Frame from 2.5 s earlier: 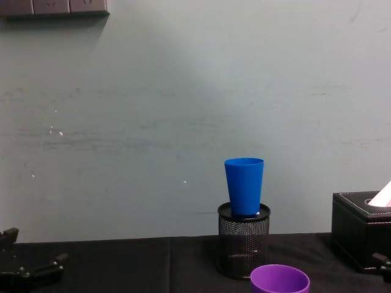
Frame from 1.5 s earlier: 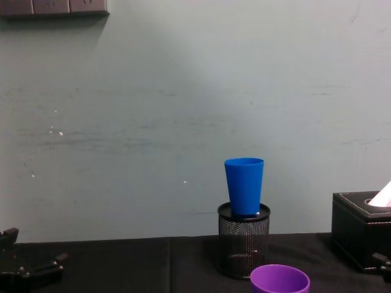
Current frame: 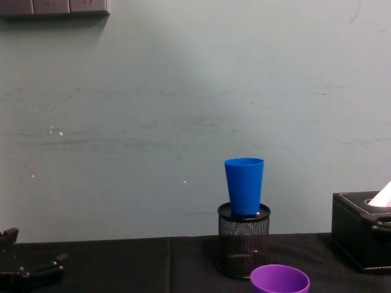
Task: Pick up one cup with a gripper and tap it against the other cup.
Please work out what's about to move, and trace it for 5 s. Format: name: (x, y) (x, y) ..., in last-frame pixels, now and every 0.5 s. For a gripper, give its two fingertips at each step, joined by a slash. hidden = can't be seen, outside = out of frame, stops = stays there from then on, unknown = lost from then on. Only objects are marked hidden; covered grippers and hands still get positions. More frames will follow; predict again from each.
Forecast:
purple plastic cup: (279, 291) (279, 291) (279, 291) (279, 291) (279, 291) (279, 291) (280, 290) (281, 290) (276, 263) (272, 236) (269, 222)
robot's right gripper: (364, 224)/outside (357, 272)/outside outside/(359, 290) outside/(326, 287) outside/(302, 280) outside/(285, 278) outside/(285, 277) outside/(281, 280) (252, 277)/(278, 256) (244, 225)/(270, 207) (240, 213)/(267, 196)

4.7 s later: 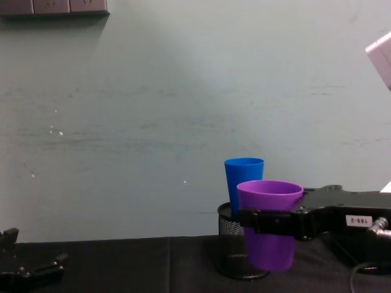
purple plastic cup: (270, 225) (269, 222) (269, 222) (269, 222) (269, 222) (269, 222) (264, 215) (255, 201) (247, 194) (245, 197) (244, 192)
robot's right gripper: (241, 216)/(267, 199) (240, 213)/(266, 196) (240, 213)/(267, 196) (240, 214)/(267, 196) (240, 214)/(267, 196) (240, 214)/(267, 196) (240, 213)/(266, 196) (227, 190)/(253, 178) (223, 186)/(249, 177) (222, 190)/(247, 180) (222, 184)/(247, 175)

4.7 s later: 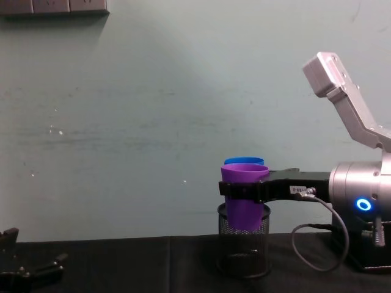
purple plastic cup: (244, 196) (243, 190) (243, 184) (243, 181) stops
robot's right gripper: (222, 187)/(247, 178) (221, 182)/(246, 173) (222, 175)/(246, 167) (222, 171)/(247, 163) stops

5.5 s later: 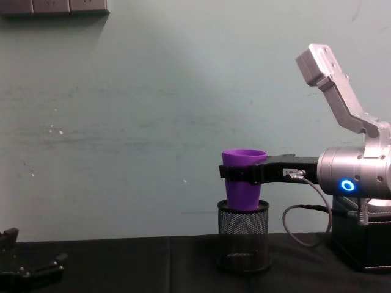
purple plastic cup: (243, 179) (244, 180) (245, 182) (253, 206) (263, 245) (271, 282) (273, 290) (273, 290) (274, 291) (277, 292) (277, 292)
robot's right gripper: (222, 171)/(247, 163) (222, 171)/(247, 163) (220, 171)/(245, 163) (229, 190)/(254, 177) (237, 251)/(263, 231) outside/(273, 278) outside/(275, 282) outside/(278, 281) outside/(280, 274) (240, 261)/(281, 235) (268, 222)/(314, 206)

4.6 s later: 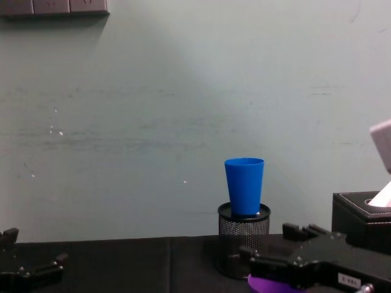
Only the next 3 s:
robot's right gripper: (242, 253)/(283, 228) (280, 220)/(327, 205) (323, 223)/(375, 213) stops

